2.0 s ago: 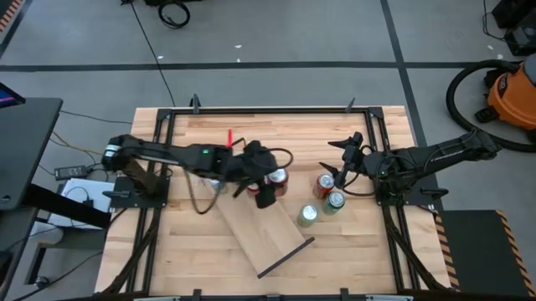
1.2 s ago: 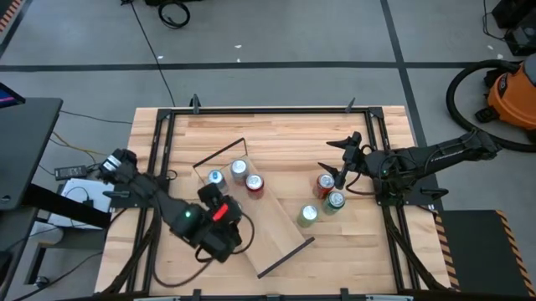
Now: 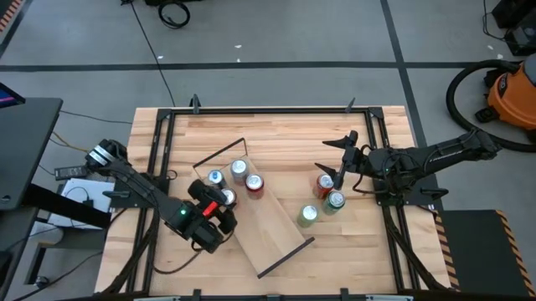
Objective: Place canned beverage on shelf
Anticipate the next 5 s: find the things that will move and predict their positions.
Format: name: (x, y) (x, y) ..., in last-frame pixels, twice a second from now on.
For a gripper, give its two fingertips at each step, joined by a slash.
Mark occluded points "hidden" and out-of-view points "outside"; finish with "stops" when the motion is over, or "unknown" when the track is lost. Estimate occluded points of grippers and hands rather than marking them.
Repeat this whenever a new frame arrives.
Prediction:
red soda can: (323, 186) (323, 186) (323, 186) (323, 186) (323, 186) (323, 186) (323, 186) (321, 184) (307, 178) (302, 179) (299, 180)
robot's left gripper: (224, 188)/(236, 201) (228, 185)/(240, 198) (229, 185)/(242, 201) (234, 182)/(245, 200) (250, 173)/(259, 195) (256, 162)/(264, 183) (258, 162)/(265, 184) (264, 166)/(270, 187) (279, 168)/(286, 189) (292, 170)/(298, 191) (294, 170)/(300, 191)
robot's right gripper: (315, 163)/(322, 142) (315, 163)/(322, 142) (315, 163)/(322, 142) (315, 165)/(322, 144) (318, 183)/(321, 163) (319, 187)/(323, 168) (321, 192)/(325, 174) (316, 181)/(321, 165) (309, 183)/(311, 164) (303, 188)/(304, 168) (299, 190)/(299, 169)

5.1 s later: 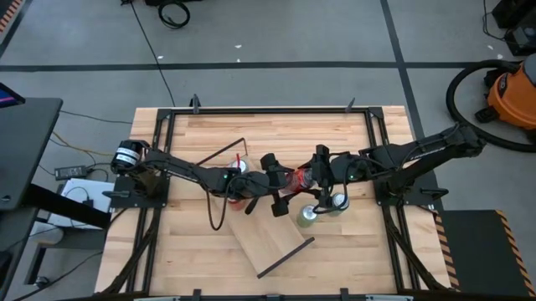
red soda can: (298, 181) (301, 180) (292, 195) (280, 206) (273, 218) (266, 230) (263, 232) (260, 231) (253, 232) (246, 232) (244, 231)
robot's left gripper: (295, 170)/(300, 191) (295, 173)/(301, 191) (287, 188)/(294, 206) (275, 198)/(284, 215) (271, 210)/(281, 227) (264, 223)/(274, 240) (259, 221)/(270, 237) (254, 219)/(265, 234) (246, 227)/(257, 243) (241, 224)/(251, 240) (240, 223)/(251, 238)
robot's right gripper: (299, 190)/(298, 169) (301, 191)/(300, 169) (314, 182)/(314, 159) (313, 190)/(313, 168) (312, 191)/(313, 169) (312, 191)/(313, 169) (312, 191)/(313, 169) (312, 191)/(313, 169) (312, 192)/(312, 170) (311, 197)/(309, 175) (294, 222)/(287, 199)

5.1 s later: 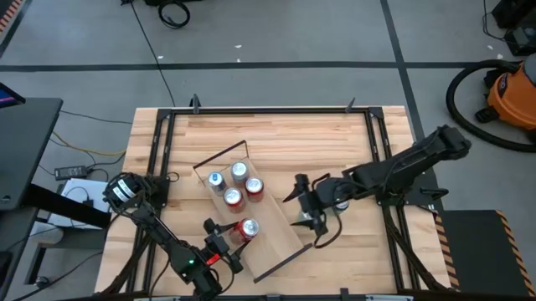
red soda can: (244, 231) (246, 231) (250, 231) (250, 228) (250, 228) (251, 227) (256, 226) (259, 223) (265, 214) (269, 206) (270, 205)
robot's left gripper: (240, 223)/(251, 238) (242, 222)/(253, 238) (246, 221)/(257, 237) (246, 219)/(258, 234) (247, 219)/(258, 234) (247, 218)/(260, 235) (251, 219)/(263, 237) (249, 218)/(260, 238) (243, 214)/(254, 235) (241, 212)/(250, 234) (240, 212)/(249, 234)
robot's right gripper: (291, 225)/(283, 203) (273, 234)/(263, 212) (264, 238)/(253, 214) (263, 239)/(251, 216) (259, 238)/(247, 216) (258, 237)/(248, 218) (261, 237)/(251, 218) (264, 234)/(253, 216) (268, 224)/(258, 206) (272, 216)/(263, 198) (272, 215)/(263, 198)

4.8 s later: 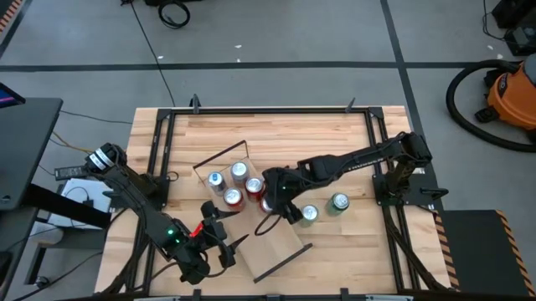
robot's right gripper: (273, 215)/(263, 198) (273, 217)/(264, 200) (272, 217)/(263, 199) (271, 214)/(262, 195) (282, 213)/(273, 192) (313, 218)/(304, 198) (328, 218)/(321, 197) (339, 210)/(335, 188) (342, 213)/(339, 191) (337, 215)/(334, 196) (332, 214)/(328, 195)

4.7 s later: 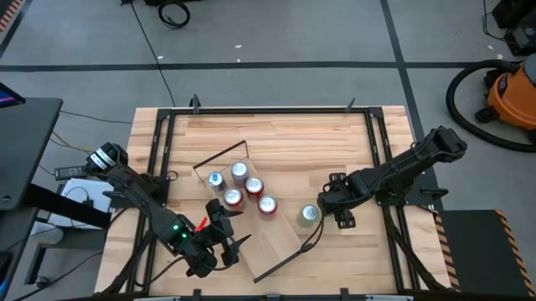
dark green soda can: hidden hidden hidden (300, 206) (293, 207) (290, 205) (287, 203) (285, 202) (285, 202) (285, 202) (279, 205)
robot's left gripper: (244, 212)/(252, 234) (243, 211)/(251, 233) (247, 209)/(255, 231) (265, 205)/(270, 228) (276, 194)/(284, 217) (281, 190)/(287, 214) stops
robot's right gripper: (336, 215)/(333, 197) (331, 210)/(328, 191) (323, 211)/(318, 190) (307, 215)/(299, 193) (300, 218)/(292, 195) (292, 212)/(286, 189) (288, 211)/(282, 187) (287, 214)/(281, 190) (287, 216)/(280, 191) (286, 216)/(279, 190) (299, 194)/(296, 166)

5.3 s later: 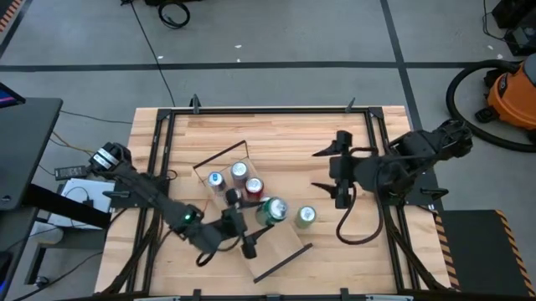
dark green soda can: (271, 212) (247, 226) (237, 233) (234, 240) (237, 231) (240, 225) (241, 224) (242, 224) (244, 229) stops
robot's left gripper: (266, 203)/(273, 223) (240, 220)/(248, 239) (233, 229)/(238, 247) (231, 235)/(239, 252) (232, 225)/(242, 241) (236, 220)/(246, 234) (237, 218)/(248, 232) (239, 219)/(250, 235) (240, 223)/(251, 240) (240, 222)/(252, 242) (236, 222)/(248, 244)
robot's right gripper: (312, 184)/(313, 157) (315, 188)/(319, 163) (314, 189)/(318, 164) (313, 190)/(317, 165) stops

